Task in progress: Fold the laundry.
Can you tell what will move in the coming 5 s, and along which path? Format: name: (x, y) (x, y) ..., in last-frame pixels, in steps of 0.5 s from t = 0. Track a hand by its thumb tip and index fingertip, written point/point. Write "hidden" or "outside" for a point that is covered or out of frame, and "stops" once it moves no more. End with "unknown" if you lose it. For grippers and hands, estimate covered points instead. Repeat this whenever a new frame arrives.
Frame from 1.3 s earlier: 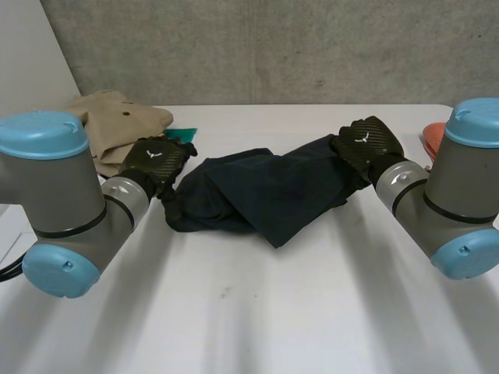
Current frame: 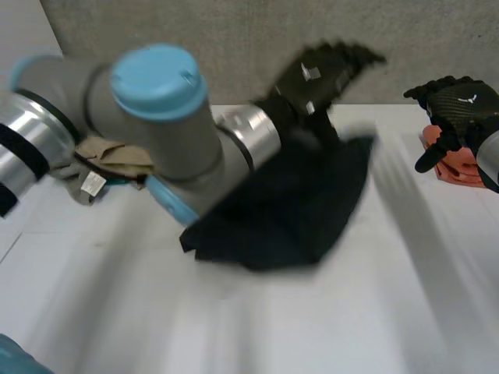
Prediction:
dark navy shorts: (285, 204) (285, 232) (278, 231) (267, 156) (277, 74) (287, 95) (298, 117) (277, 67) (262, 86) (274, 201) (286, 243)
left robot hand: (332, 145)/(384, 59) (237, 266)/(262, 224) (232, 310)/(246, 284) (173, 106)/(189, 83) outside outside (133, 64)/(152, 41) outside outside (172, 264)/(188, 236) (168, 320)/(188, 286)
right robot hand: (419, 168)/(405, 95) (409, 223)/(363, 170) (374, 235)/(357, 209) (419, 145)/(402, 122) outside outside (451, 64)/(433, 44) outside outside (380, 241)/(355, 214) (403, 297)/(368, 271)

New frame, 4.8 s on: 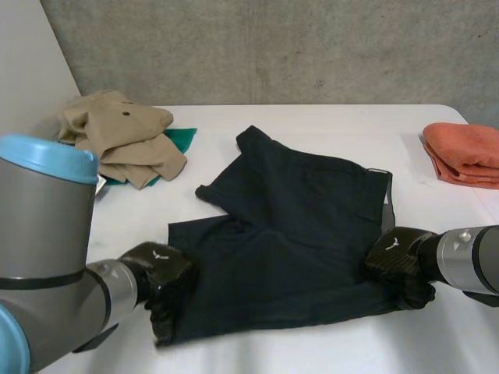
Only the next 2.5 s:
dark navy shorts: (286, 244) (286, 241) (287, 239) (287, 236) (287, 230) (291, 227)
left robot hand: (163, 340)/(184, 304) (175, 290)/(193, 259) (187, 241)/(203, 215) (200, 192)/(212, 170) (181, 220)/(209, 176) (195, 296)/(215, 264)
right robot hand: (404, 301)/(368, 274) (402, 292)/(367, 265) (400, 284)/(366, 256) (398, 276)/(365, 246) (392, 258)/(362, 227) (401, 254)/(372, 223)

